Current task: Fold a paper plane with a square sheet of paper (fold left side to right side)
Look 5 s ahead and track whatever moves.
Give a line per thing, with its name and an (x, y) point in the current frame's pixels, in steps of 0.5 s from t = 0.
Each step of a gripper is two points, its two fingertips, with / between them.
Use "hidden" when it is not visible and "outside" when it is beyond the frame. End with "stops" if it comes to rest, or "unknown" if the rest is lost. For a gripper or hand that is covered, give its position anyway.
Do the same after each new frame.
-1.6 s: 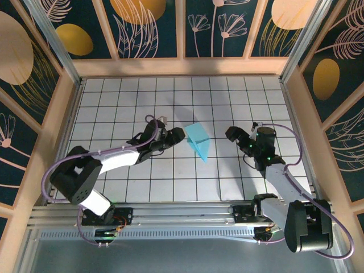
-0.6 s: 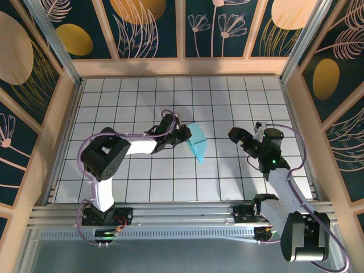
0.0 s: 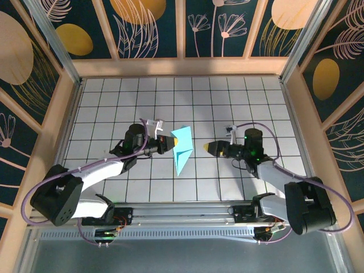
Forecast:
light blue folded paper: (182, 148) (183, 151) (184, 154) (185, 158) (187, 157) (190, 156) (190, 155) (191, 154) (193, 153) (196, 152) (197, 152)
robot's left gripper: (177, 140)/(177, 140) (179, 142)/(179, 142) (178, 145)/(178, 145) (175, 147)/(178, 148) (170, 150)/(177, 151) (192, 163)/(199, 169) (188, 163)/(196, 169) (189, 165)/(190, 165) (188, 166)/(188, 166) (195, 160)/(195, 160) (197, 160)/(198, 160)
robot's right gripper: (204, 146)/(211, 147) (192, 151)/(195, 149) (190, 144)/(193, 143) (191, 141)/(191, 141) (196, 144)/(196, 144) (201, 143)/(201, 144) (201, 144)/(201, 144) (202, 144)/(202, 144) (216, 130)/(221, 134) (222, 137)/(228, 141) (218, 144)/(224, 147)

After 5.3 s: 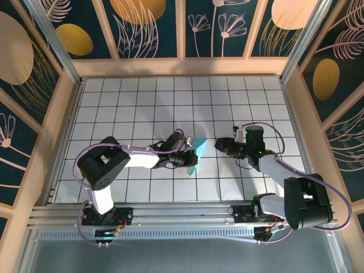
robot's left gripper: (197, 161)/(197, 161) (195, 159)/(195, 159) (197, 157)/(197, 157) (197, 159)/(197, 158) (197, 160)/(197, 160) (197, 161)/(197, 160) (197, 161)/(197, 160) (197, 160)/(197, 160) (197, 160)/(197, 160) (195, 161)/(198, 159) (192, 156)/(195, 154)
robot's right gripper: (214, 144)/(219, 147) (207, 146)/(211, 148) (204, 146)/(209, 149) (203, 145)/(208, 149) (202, 146)/(206, 149) (201, 146)/(205, 150) (199, 146)/(204, 150) (199, 148)/(204, 152) (197, 148)/(201, 152) stops

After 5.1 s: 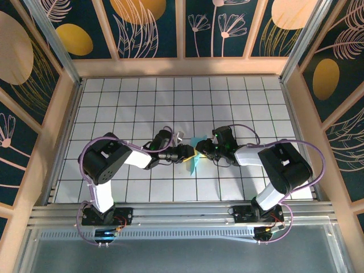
robot's left gripper: (193, 155)/(196, 153) (192, 155)/(193, 154) (191, 155)/(191, 155) (191, 155)/(191, 155) (192, 155)/(192, 155) (192, 155)/(192, 155) (191, 155)/(192, 155) (191, 155)/(192, 155) (191, 155)/(192, 155) (190, 148)/(191, 148) (195, 156)/(195, 156)
robot's right gripper: (196, 149)/(200, 152) (196, 149)/(200, 152) (195, 149)/(200, 152) (195, 149)/(200, 152) (196, 148)/(201, 151) (203, 144)/(203, 144) (198, 145)/(199, 145) (200, 148)/(200, 148) stops

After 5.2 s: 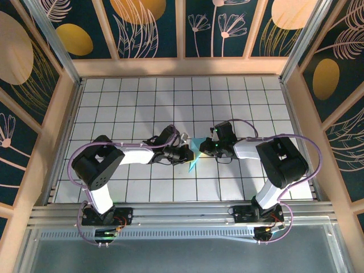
robot's left gripper: (194, 159)/(194, 159) (195, 163)/(195, 163) stops
robot's right gripper: (200, 150)/(200, 150) (200, 150)/(200, 150) (200, 150)/(200, 150) (200, 149)/(200, 149) (201, 149)/(201, 149) (198, 153)/(198, 153) (197, 150)/(197, 150) (202, 145)/(203, 145) (209, 135)/(210, 135) (206, 138)/(206, 138) (198, 153)/(198, 153)

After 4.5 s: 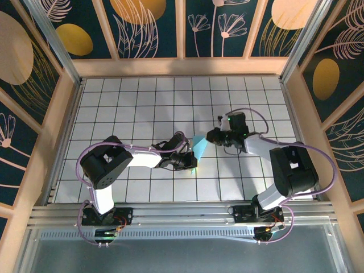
robot's right gripper: (206, 138)/(206, 138) (198, 153)/(198, 153) (196, 157)/(196, 157) stops

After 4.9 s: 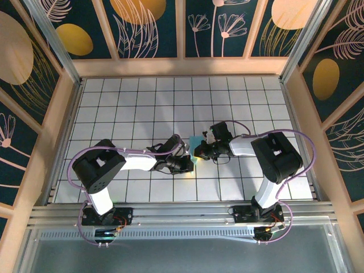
robot's left gripper: (193, 169)/(193, 169) (192, 170)/(193, 170) (191, 172)/(191, 172) (186, 173)/(186, 173) (195, 166)/(195, 166) (197, 164)/(197, 164) (195, 166)/(195, 166) (194, 169)/(194, 169) (192, 173)/(192, 173) (190, 168)/(190, 168) (164, 138)/(170, 137)
robot's right gripper: (194, 156)/(194, 156) (194, 156)/(194, 156) (194, 156)/(194, 156) (194, 156)/(194, 156) (194, 156)/(194, 156) (194, 156)/(194, 156) (193, 156)/(193, 156) (193, 156)/(193, 156) (193, 156)/(193, 156) (194, 153)/(195, 153) (195, 138)/(205, 140)

